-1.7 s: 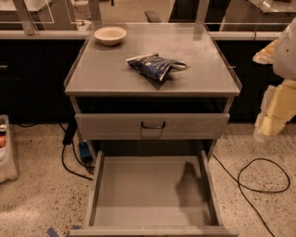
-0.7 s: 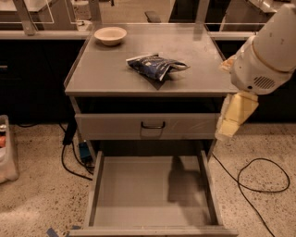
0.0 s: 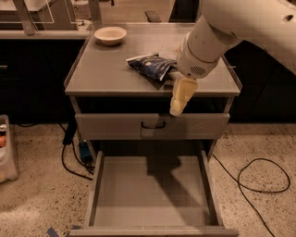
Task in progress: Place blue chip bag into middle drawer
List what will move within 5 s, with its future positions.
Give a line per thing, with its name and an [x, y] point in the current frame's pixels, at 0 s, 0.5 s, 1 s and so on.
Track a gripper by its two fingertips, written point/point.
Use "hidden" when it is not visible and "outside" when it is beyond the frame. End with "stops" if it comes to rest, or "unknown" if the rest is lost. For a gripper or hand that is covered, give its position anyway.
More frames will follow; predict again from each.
robot gripper: [174, 114]/[175, 52] [169, 115]/[169, 54] [160, 112]/[156, 55] [161, 100]/[154, 48] [162, 93]/[154, 42] [163, 89]/[155, 37] [157, 90]/[148, 40] [150, 93]/[142, 44] [150, 93]/[142, 55] [150, 93]/[141, 61] [150, 93]/[141, 50]

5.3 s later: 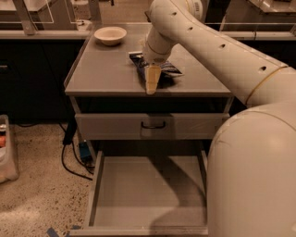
blue chip bag: [154, 66] [154, 66] [155, 61] stops
robot gripper: [150, 93]/[142, 43] [150, 93]/[142, 42] [148, 79]/[140, 31] [152, 70]/[142, 17] [153, 69]/[142, 15] [152, 72]/[143, 18] [152, 75]/[144, 22] [154, 78]/[146, 28] [157, 81]/[148, 34] [158, 82]/[150, 41] [155, 75]/[151, 47]

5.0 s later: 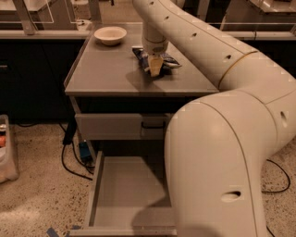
blue chip bag: [155, 59] [155, 58] [154, 58] [156, 59] [167, 60] [183, 62] [214, 69] [228, 77] [225, 78] [221, 83] [213, 91]
robot gripper: [155, 75]/[151, 47] [153, 66]/[152, 57] [153, 66]/[152, 58] [154, 64]/[152, 57] [165, 61]/[164, 54] [182, 58]/[180, 51] [216, 64]/[213, 57] [231, 73]/[228, 66] [228, 75]/[225, 68] [223, 80]/[220, 73] [215, 93]/[212, 84]

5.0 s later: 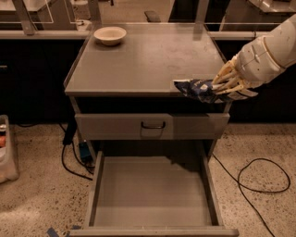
blue chip bag: [213, 91] [207, 97] [203, 106] [196, 119] [184, 144] [176, 167] [170, 179] [169, 180] [166, 181] [162, 181] [158, 182]
robot gripper: [215, 93]/[212, 84] [208, 95]/[204, 86] [203, 95]/[198, 87] [196, 110]/[192, 101] [188, 137]/[184, 129] [177, 161]/[174, 153] [168, 174]/[165, 166] [168, 175]/[165, 168] [165, 178]/[162, 171] [160, 179]/[158, 173] [156, 179]/[154, 173]

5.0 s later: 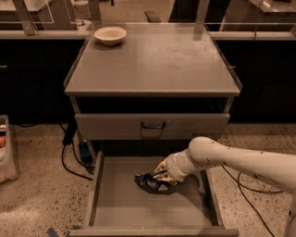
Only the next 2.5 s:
robot gripper: [156, 179]/[154, 173] [157, 183]/[155, 176] [156, 183]/[154, 177] [159, 190]/[153, 173] [165, 197]/[155, 167] [174, 204]/[158, 160]

